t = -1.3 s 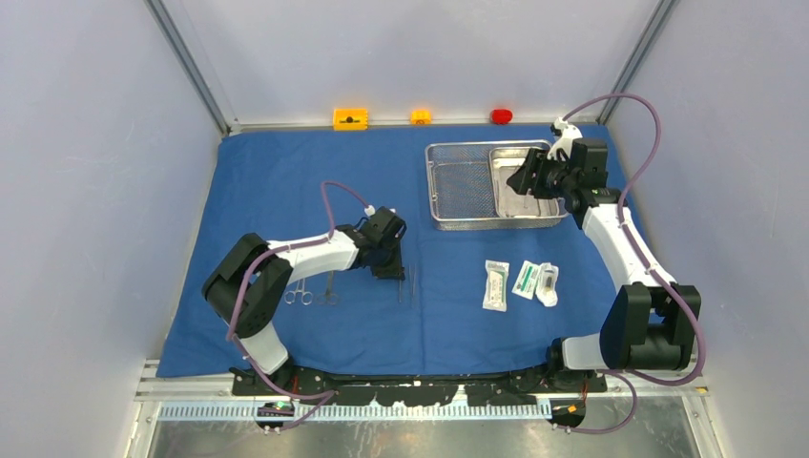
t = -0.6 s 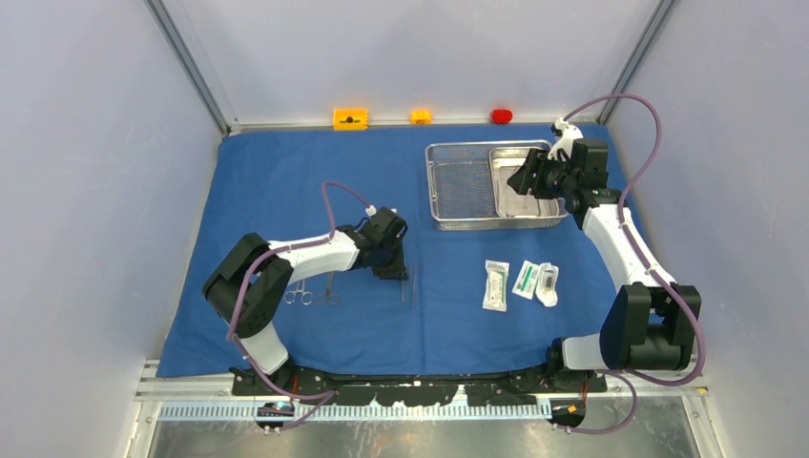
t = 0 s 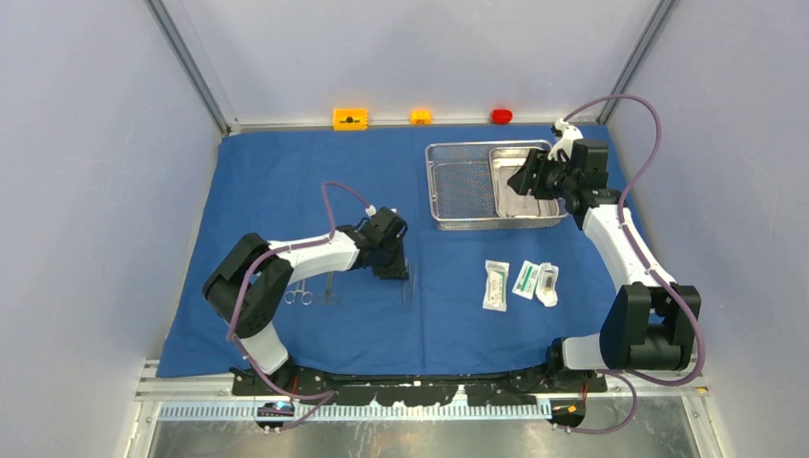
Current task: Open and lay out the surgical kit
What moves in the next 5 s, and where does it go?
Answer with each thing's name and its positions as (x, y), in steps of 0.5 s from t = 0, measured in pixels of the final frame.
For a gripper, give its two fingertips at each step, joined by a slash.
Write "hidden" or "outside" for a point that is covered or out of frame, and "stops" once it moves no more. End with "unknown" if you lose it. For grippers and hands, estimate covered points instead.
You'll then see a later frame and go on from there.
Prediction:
robot's left gripper: (401, 276)/(406, 275) (402, 276)/(406, 276) (401, 276)/(405, 276) (400, 275)/(403, 275) (400, 277)/(403, 276) (399, 278)/(402, 277) (398, 278)/(403, 277) (395, 273)/(408, 271) (391, 223)/(413, 221) (384, 209)/(407, 207) (383, 209)/(406, 206)
robot's right gripper: (511, 182)/(528, 183) (511, 181)/(528, 183) (511, 181)/(528, 183) (511, 181)/(528, 183) (511, 181)/(529, 183) (511, 181)/(528, 183) (511, 181)/(528, 183) (512, 181)/(529, 183) (516, 168)/(533, 171) (510, 164)/(525, 167) (513, 170)/(523, 172)

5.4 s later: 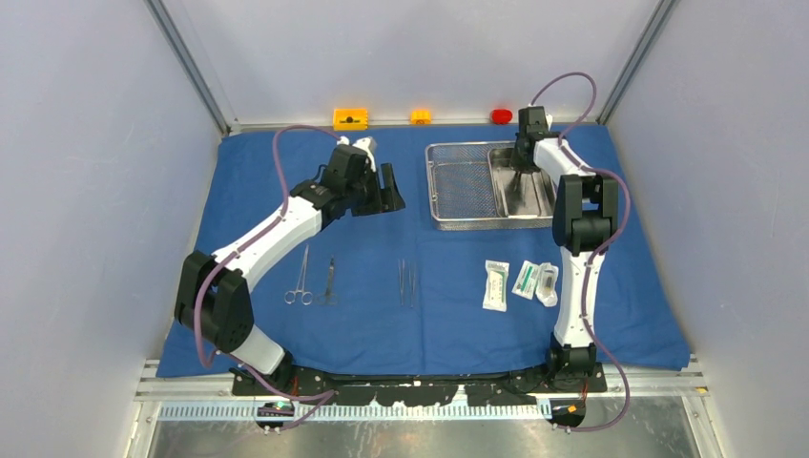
thin steel tweezers: (516, 176) (518, 157) (473, 162) (441, 177) (441, 195) (441, 203) (440, 205) (438, 206) (416, 224) (389, 270) (389, 282)
robot's left gripper: (379, 207)/(402, 203) (377, 195)/(402, 190) (402, 179)/(423, 173) (416, 189)/(433, 178) (420, 185)/(434, 175) (425, 186)/(433, 181) (433, 187)/(436, 185) (434, 187)/(435, 186) (412, 209)/(412, 209) (393, 254)/(394, 254) (394, 263)/(394, 263)
robot's right gripper: (518, 171)/(520, 171) (522, 148)/(522, 148) (478, 165)/(478, 165) (445, 184)/(445, 184) (441, 191)/(441, 191) (436, 196)/(436, 196) (436, 197)/(437, 197) (435, 198)/(439, 197) (446, 206)/(457, 198) (455, 214)/(465, 207) (458, 215)/(468, 208)

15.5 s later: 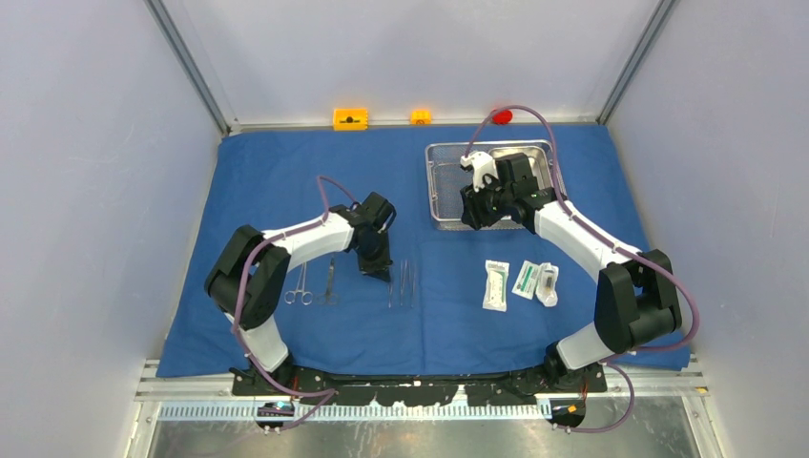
robot's left gripper: (387, 278)/(388, 278) (387, 278)/(388, 278) (387, 278)/(389, 277) (385, 279)/(391, 277) (389, 254)/(402, 253) (375, 211)/(398, 222) (371, 205)/(391, 223) (371, 193)/(390, 210) (360, 183)/(379, 198) stops
robot's right gripper: (464, 219)/(473, 213) (464, 219)/(473, 213) (464, 219)/(473, 213) (466, 218)/(476, 212) (503, 178)/(515, 176) (508, 187)/(528, 182) (504, 206)/(520, 197) (503, 211)/(515, 202) (506, 216)/(515, 205) (508, 207)/(517, 198) (508, 191)/(515, 186)

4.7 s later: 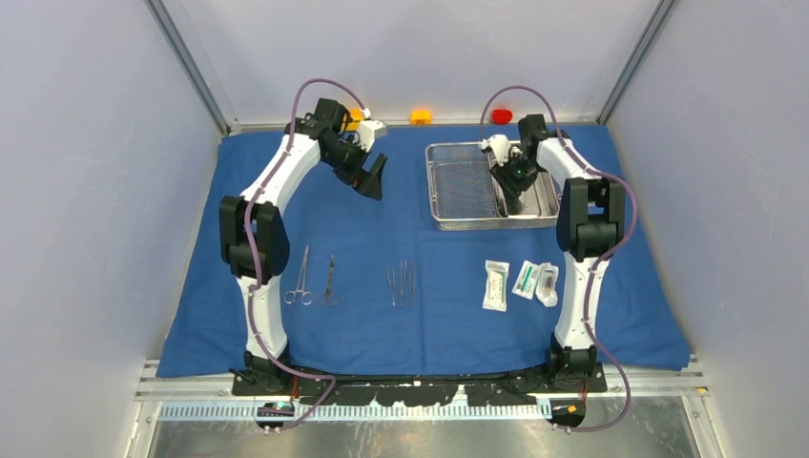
slender steel instrument: (499, 190) (499, 190) (499, 190) (499, 190) (501, 190) (505, 189) (510, 182) (509, 169) (494, 160) (466, 171) (451, 177)
robot's left gripper: (362, 183)/(381, 197) (355, 180)/(375, 194) (352, 181)/(372, 194) (352, 182)/(372, 195) (352, 182)/(373, 195) (353, 182)/(374, 194) (349, 178)/(373, 189) (354, 171)/(378, 177) (410, 173)/(432, 175) (436, 193)/(454, 186) (424, 187)/(440, 180)
robot's right gripper: (507, 199)/(514, 192) (508, 183)/(517, 179) (501, 185)/(514, 182) (492, 183)/(504, 181) (497, 179)/(504, 177) (507, 178)/(507, 178) (517, 182)/(517, 182) (523, 166)/(523, 166) (489, 152)/(489, 152) (455, 171)/(455, 171) (457, 171)/(457, 171)

